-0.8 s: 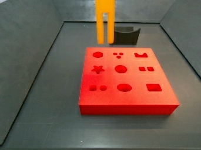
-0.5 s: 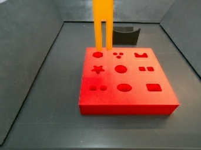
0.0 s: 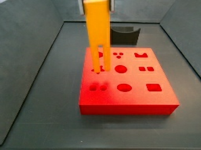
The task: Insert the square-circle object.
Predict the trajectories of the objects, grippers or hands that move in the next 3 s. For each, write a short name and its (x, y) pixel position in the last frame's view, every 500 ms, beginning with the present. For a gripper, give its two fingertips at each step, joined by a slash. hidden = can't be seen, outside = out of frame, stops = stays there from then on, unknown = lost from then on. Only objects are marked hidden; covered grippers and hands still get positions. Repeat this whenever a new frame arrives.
orange two-pronged peg: (99, 36) (98, 50) (97, 58) (93, 59) (96, 65) (94, 71) (90, 76)
red block with shaped holes: (125, 80) (125, 80) (125, 80) (125, 80) (127, 80) (123, 80) (119, 80)
robot gripper: (83, 15)/(112, 12) (82, 31)/(112, 28) (81, 42)/(110, 40) (76, 44)/(105, 42) (81, 51)/(108, 50) (80, 59)/(105, 59) (78, 64)/(101, 66)

